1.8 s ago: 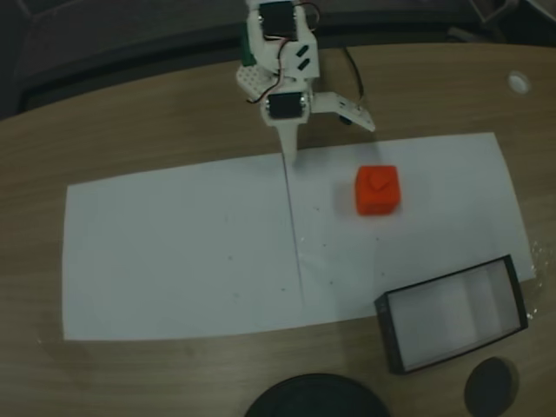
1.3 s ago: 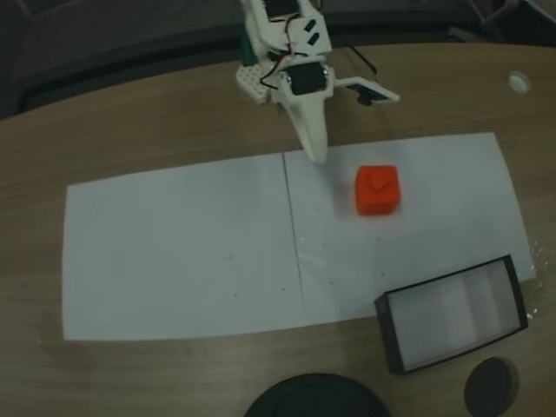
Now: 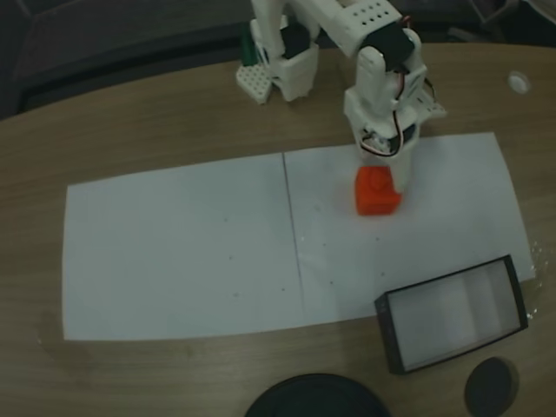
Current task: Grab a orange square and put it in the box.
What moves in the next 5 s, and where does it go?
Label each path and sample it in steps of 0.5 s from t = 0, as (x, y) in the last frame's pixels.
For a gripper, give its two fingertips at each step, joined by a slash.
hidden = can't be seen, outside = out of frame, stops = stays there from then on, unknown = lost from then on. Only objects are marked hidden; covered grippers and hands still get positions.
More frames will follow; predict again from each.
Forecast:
orange cube: (377, 190) (377, 190) (377, 191) (376, 191) (376, 191) (376, 191) (376, 193) (401, 192) (484, 178) (504, 219) (473, 299)
gripper: (368, 160)/(395, 190) (374, 170)/(404, 205) (375, 167)/(406, 206) (380, 149)/(415, 188) (365, 152)/(397, 193) (363, 164)/(395, 202) (360, 178)/(389, 217) (384, 182)/(400, 201) (504, 144)/(532, 149) (518, 219)/(542, 229) (470, 291)/(489, 308)

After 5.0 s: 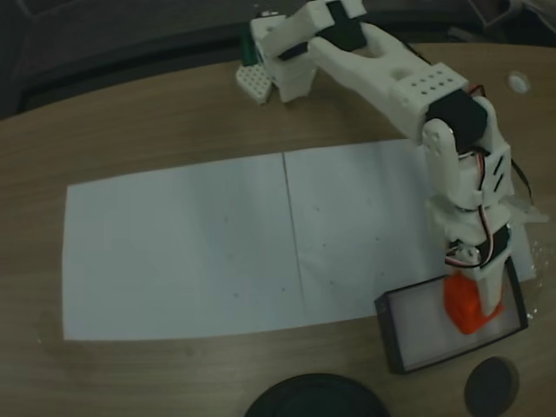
orange cube: (473, 299) (445, 307) (434, 314) (431, 318) stops
gripper: (470, 291)/(489, 308) (437, 296)/(456, 320) (444, 269)/(479, 310) (385, 121)/(385, 121) outside outside outside outside outside (295, 40)/(295, 40) (304, 145)/(304, 145)

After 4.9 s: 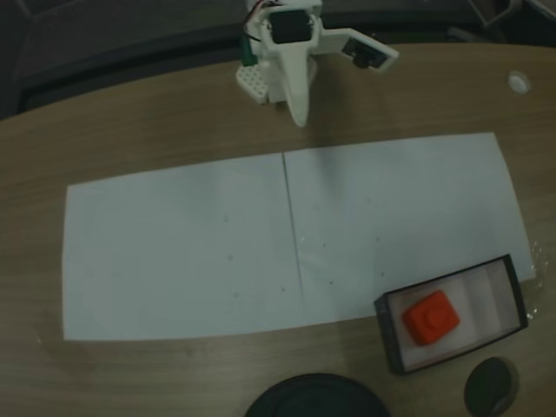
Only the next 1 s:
gripper: (304, 128)/(304, 128) (302, 169)/(302, 169) (300, 170)/(300, 170)

